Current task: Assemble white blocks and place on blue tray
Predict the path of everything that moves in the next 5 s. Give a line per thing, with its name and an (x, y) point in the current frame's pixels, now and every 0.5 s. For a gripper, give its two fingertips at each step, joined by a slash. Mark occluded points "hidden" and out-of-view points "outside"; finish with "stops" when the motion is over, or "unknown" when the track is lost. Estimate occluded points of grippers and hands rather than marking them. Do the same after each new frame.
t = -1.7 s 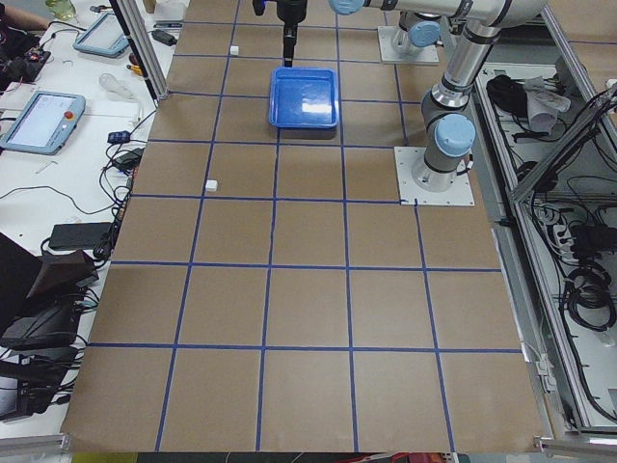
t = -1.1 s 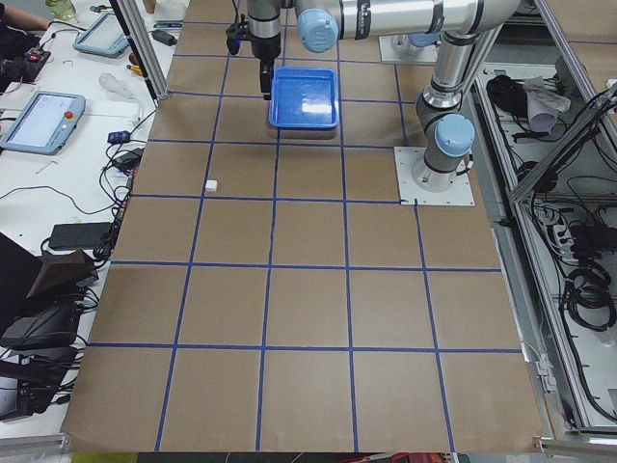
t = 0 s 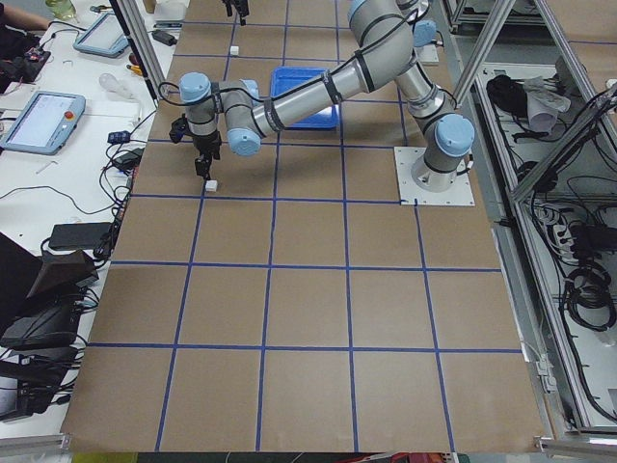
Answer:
white block: (211, 185) (211, 185) (211, 185) (225, 167) (245, 142) (264, 117) (280, 104) (296, 93) (301, 95) (306, 99) (309, 101)
white block: (234, 50) (234, 50) (234, 50) (234, 50) (234, 50) (234, 50) (234, 50) (234, 50) (250, 47) (267, 43) (279, 41)
robot's left gripper: (208, 180)/(217, 161) (207, 193)/(216, 175) (211, 191)/(216, 178) (213, 182)/(216, 174) (233, 152)/(235, 144) (265, 122)/(265, 115) (284, 102)/(284, 95) (297, 95)/(296, 89) (305, 99)/(305, 93) (311, 100)/(311, 93) (310, 104)/(310, 91)
robot's right gripper: (243, 26)/(231, 18) (242, 28)/(222, 25) (239, 33)/(219, 30) (245, 44)/(225, 42) (248, 50)/(228, 49) (247, 48)/(228, 47) (245, 50)/(227, 49) (240, 52)/(231, 51) (239, 40)/(231, 39) (260, 38)/(252, 38) (293, 46)/(284, 47)

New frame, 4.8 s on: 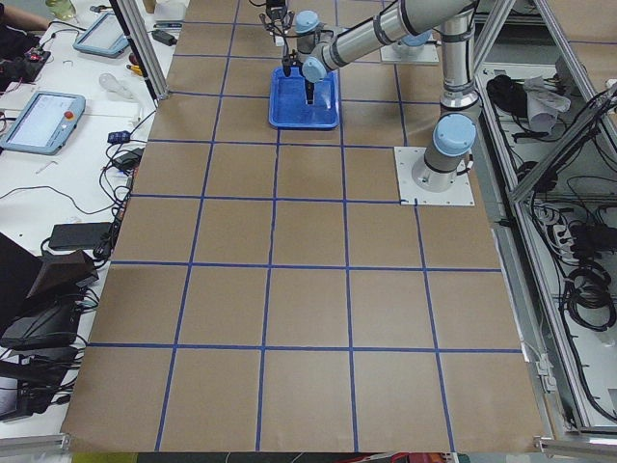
robot's left gripper: (310, 104)/(310, 91) (308, 104)/(308, 91) (303, 111)/(302, 97) (305, 114)/(305, 111) (305, 116)/(305, 114) (306, 112)/(306, 110) stops
robot's right gripper: (284, 43)/(275, 44) (303, 53)/(294, 54) (311, 65)/(303, 65) (311, 78)/(303, 78) (311, 88)/(302, 88) (312, 91)/(304, 91) (313, 92)/(304, 92) (313, 93)/(305, 93) (314, 94)/(305, 94) (317, 94)/(301, 94) (320, 94)/(303, 94)

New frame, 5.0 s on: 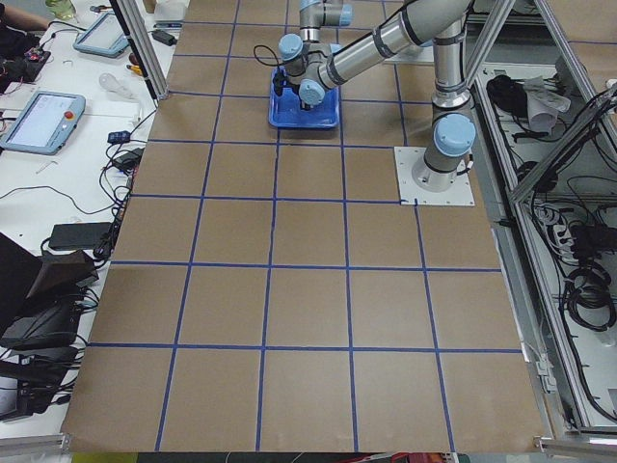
robot's left gripper: (308, 110)/(308, 108) (308, 110)/(308, 108) (308, 110)/(308, 108) (308, 110)/(308, 107) (309, 108)/(309, 105) (310, 107)/(310, 105) (309, 107)/(309, 105) (310, 106)/(310, 104) (309, 104)/(309, 101) (295, 96)/(294, 93) (279, 84)/(279, 79)
robot's right gripper: (319, 93)/(302, 94) (321, 95)/(305, 95) (318, 96)/(307, 96) (316, 95)/(306, 95) (315, 96)/(306, 96) (314, 96)/(305, 95) (314, 87)/(295, 85) (310, 66)/(289, 61) (313, 26)/(291, 21) outside outside

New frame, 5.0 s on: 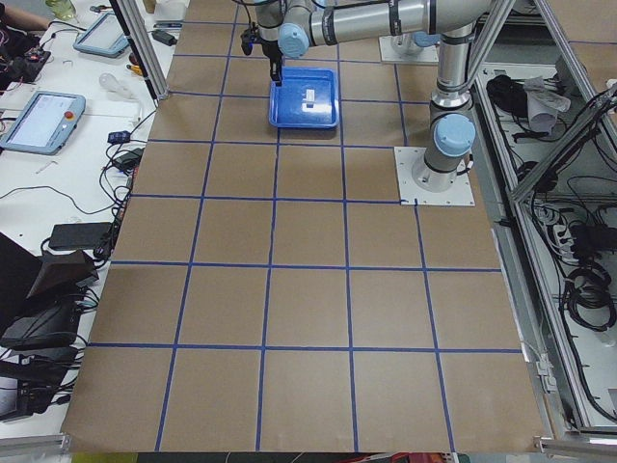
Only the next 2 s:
robot's left gripper: (279, 85)/(279, 81) (281, 74)/(282, 63) (294, 72)/(295, 51) (297, 71)/(298, 50) (296, 67)/(297, 47)

